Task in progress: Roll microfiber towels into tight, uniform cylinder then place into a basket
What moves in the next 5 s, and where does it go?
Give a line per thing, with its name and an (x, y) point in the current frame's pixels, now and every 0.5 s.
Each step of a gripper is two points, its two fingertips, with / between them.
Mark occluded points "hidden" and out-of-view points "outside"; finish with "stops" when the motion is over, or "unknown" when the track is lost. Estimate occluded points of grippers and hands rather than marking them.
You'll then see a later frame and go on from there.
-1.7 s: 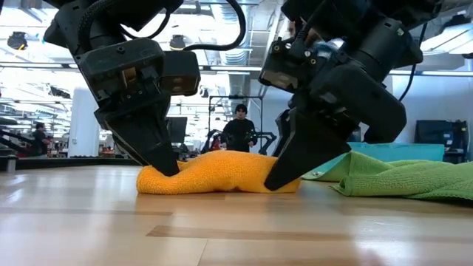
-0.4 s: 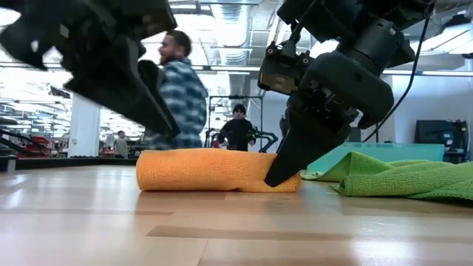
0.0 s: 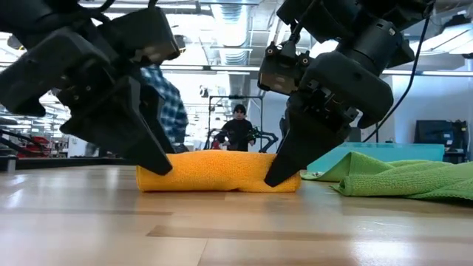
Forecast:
orange microfiber towel: (218, 172) (232, 174) (229, 177) (223, 179) (225, 178) (224, 175) (223, 174) (224, 175) (228, 181) stops
robot's left gripper: (181, 166)/(172, 173) (180, 191)/(179, 193) (130, 197)/(130, 190) (129, 205)/(128, 195) (141, 208)/(131, 190) (128, 180)/(117, 167) (146, 58)/(114, 27) (183, 143)/(163, 127) (171, 192)/(156, 186) (164, 207)/(157, 201) (168, 207)/(161, 201)
robot's right gripper: (280, 204)/(279, 203) (285, 206)/(283, 206) (328, 193)/(326, 202) (317, 207)/(319, 216) (313, 205)/(314, 214) (311, 205)/(313, 214) (310, 205)/(312, 214) (309, 204)/(311, 214) (310, 203)/(312, 213) (305, 205)/(307, 216) (299, 178)/(303, 205)

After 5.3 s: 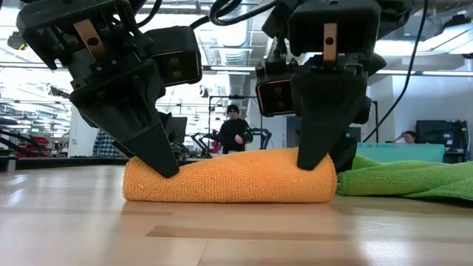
orange microfiber towel: (231, 178) (230, 177) (234, 172) (234, 172) (234, 176) (234, 180) (240, 178) (246, 174) (246, 175) (247, 175) (249, 170)
robot's left gripper: (170, 206)/(163, 200) (171, 205)/(164, 200) (175, 203)/(172, 194) (175, 203)/(172, 194) (176, 202)/(173, 193) (177, 202)/(174, 193) (188, 196)/(187, 189) (190, 194)/(189, 188) (192, 193)/(191, 185) stops
robot's right gripper: (309, 169)/(309, 192) (298, 172)/(299, 191) (312, 146)/(311, 164) (310, 103)/(306, 122) (308, 68)/(289, 92) (286, 181)/(281, 184) (309, 189)/(304, 193) (340, 62)/(331, 72) (292, 90)/(287, 96) (273, 151)/(264, 161) (296, 205)/(287, 219)

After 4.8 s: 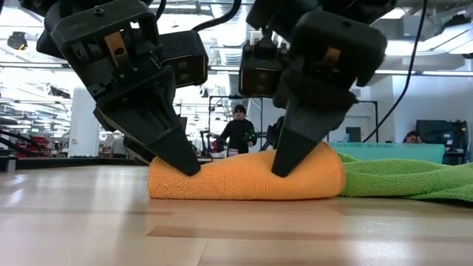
orange microfiber towel: (247, 175) (252, 163) (257, 151) (262, 139) (287, 90) (312, 66) (341, 87) (363, 113) (364, 124) (342, 96) (339, 107)
robot's left gripper: (194, 191)/(192, 184) (196, 190)/(193, 183) (189, 141)/(182, 131) (150, 67)/(142, 52) (154, 92)/(150, 80) (161, 91)/(156, 79) (164, 92)/(160, 81) (163, 95)/(159, 83) (163, 101)/(160, 90) (159, 113)/(156, 102) (148, 131)/(145, 122)
robot's right gripper: (291, 194)/(279, 208) (296, 212)/(294, 216) (294, 208)/(293, 211) (288, 142)/(287, 145) (305, 76)/(304, 79) (320, 63)/(320, 64) (350, 89)/(350, 89) (373, 118)/(373, 118) (373, 122)/(373, 122) (350, 93)/(351, 93) (341, 105)/(343, 105)

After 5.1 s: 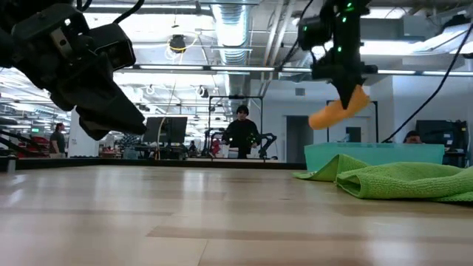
orange microfiber towel: (339, 109) (351, 133) (352, 137) (349, 125) (353, 138) (353, 145) (357, 150) (358, 151) (358, 152) (359, 155) (362, 160)
robot's left gripper: (147, 131)/(144, 122) (145, 130)/(142, 121) (143, 134)/(140, 126) (143, 134)/(140, 126) (141, 138)/(137, 131) stops
robot's right gripper: (344, 109)/(347, 108) (357, 133)/(358, 131) (356, 136)/(356, 135) (356, 121)/(356, 121) (361, 136)/(360, 136) (361, 144)/(360, 144) (365, 152)/(363, 152) (364, 153)/(361, 152) (370, 150)/(366, 149) (367, 152)/(364, 150) (373, 150)/(368, 147)

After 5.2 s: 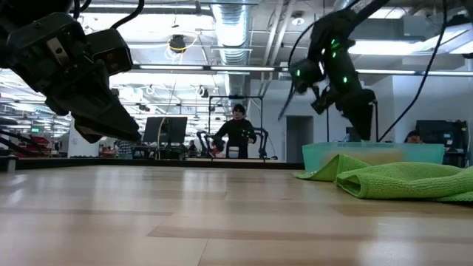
green microfiber towel: (399, 180) (399, 180) (399, 180) (399, 180) (399, 180) (399, 180) (398, 181) (397, 182) (369, 183) (335, 186) (298, 189)
robot's left gripper: (141, 138)/(138, 131) (189, 92)/(189, 84) (222, 75)/(223, 69) (274, 116)/(279, 112) (303, 144)/(310, 140) (305, 162)/(312, 161) (297, 177)/(304, 177) (286, 188)/(289, 189) (259, 184)/(259, 184) (169, 158)/(169, 158) (101, 159)/(100, 159)
robot's right gripper: (365, 140)/(362, 138) (312, 84)/(316, 90) (299, 53)/(295, 64) (312, 42)/(308, 48) (334, 32)/(330, 39) (336, 45)/(334, 52) (341, 37)/(339, 49) (339, 55)/(337, 62) (341, 54)/(339, 63) (335, 37)/(336, 54) (289, 51)/(299, 65)

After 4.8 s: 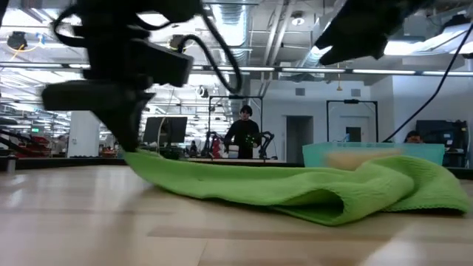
green microfiber towel: (314, 187) (283, 190) (268, 191) (266, 191) (267, 191) (268, 191) (271, 190) (271, 168) (271, 142) (253, 100) (243, 71)
robot's left gripper: (132, 152)/(132, 152) (79, 163)/(79, 163) (57, 160)/(57, 160) (57, 160)/(57, 160) (71, 158)/(70, 158) (76, 156)/(75, 157) (85, 156)/(85, 156) (124, 135)/(124, 136) (117, 39)/(116, 39) outside outside
robot's right gripper: (314, 47)/(319, 63) (257, 57)/(267, 65) (238, 119)/(243, 123) (214, 155)/(220, 155) (217, 172)/(224, 172) (221, 173)/(221, 174) (227, 175)/(227, 175) (245, 107)/(245, 107) (279, 40)/(279, 40) outside outside

